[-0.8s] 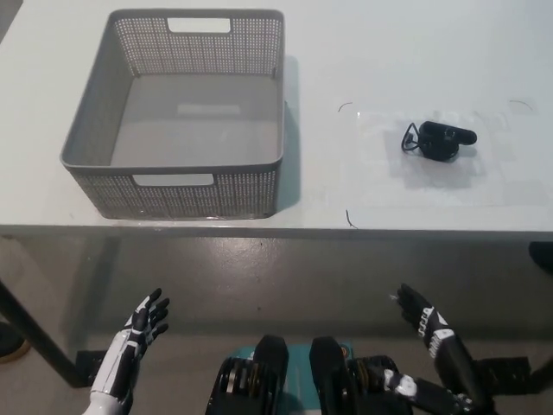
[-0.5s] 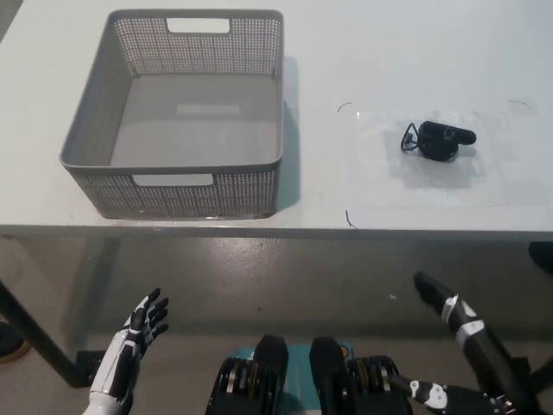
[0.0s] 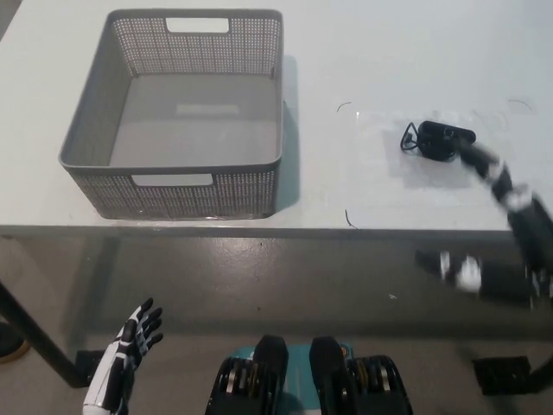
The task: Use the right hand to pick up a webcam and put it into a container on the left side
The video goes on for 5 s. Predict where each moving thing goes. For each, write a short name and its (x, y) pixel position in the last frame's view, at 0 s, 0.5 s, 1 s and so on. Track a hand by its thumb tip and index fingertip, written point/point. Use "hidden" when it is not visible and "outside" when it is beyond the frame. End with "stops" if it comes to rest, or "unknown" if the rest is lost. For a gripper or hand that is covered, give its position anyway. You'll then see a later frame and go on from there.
black webcam with bundled cable: (441, 141) (441, 141) (441, 141) (441, 141) (441, 141) (441, 141) (440, 140) (442, 132) (445, 106) hidden hidden
left robot hand: (131, 321)/(151, 300) (138, 332)/(160, 310) (147, 338)/(171, 315) (147, 340)/(172, 316) (144, 339)/(170, 315) (143, 338)/(169, 314) (143, 336)/(170, 313) (143, 333)/(170, 309) (143, 330)/(170, 306) (143, 328)/(170, 304) (145, 326)/(171, 302)
right robot hand: (416, 257)/(455, 144) (413, 81)/(453, 0) (393, 52)/(428, 0) (385, 99)/(413, 48) (404, 131)/(423, 82) (415, 148)/(434, 103) (415, 160)/(435, 117) (423, 152)/(434, 116) (429, 124)/(435, 91) (428, 44)/(436, 30) outside

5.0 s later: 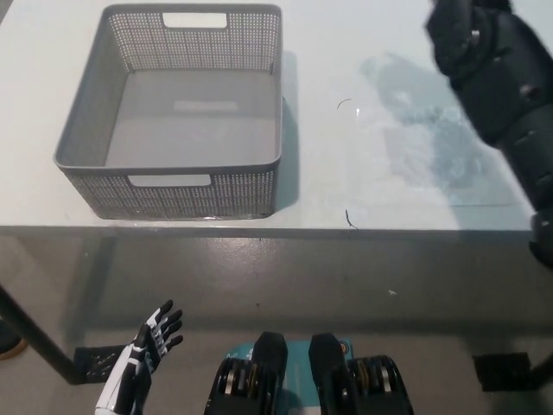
black webcam with bundled cable: hidden hidden (143, 6) (192, 89) (203, 104) (215, 133) (223, 150) stops
left robot hand: (145, 326)/(171, 302) (147, 322)/(173, 297) (153, 317)/(178, 292) (156, 323)/(181, 297) (161, 323)/(185, 298) (167, 323)/(186, 297) (174, 324)/(186, 296) (178, 326)/(186, 298) (177, 320)/(184, 293) (173, 307)/(180, 281) (168, 303)/(177, 278)
right robot hand: outside outside (129, 22)/(138, 0) (181, 112)/(175, 71) (192, 126)/(188, 86) (187, 118)/(199, 57) (188, 81)/(222, 24) (236, 45)/(294, 0) (334, 126)/(395, 51) (385, 265)/(438, 181) (389, 331)/(435, 261)

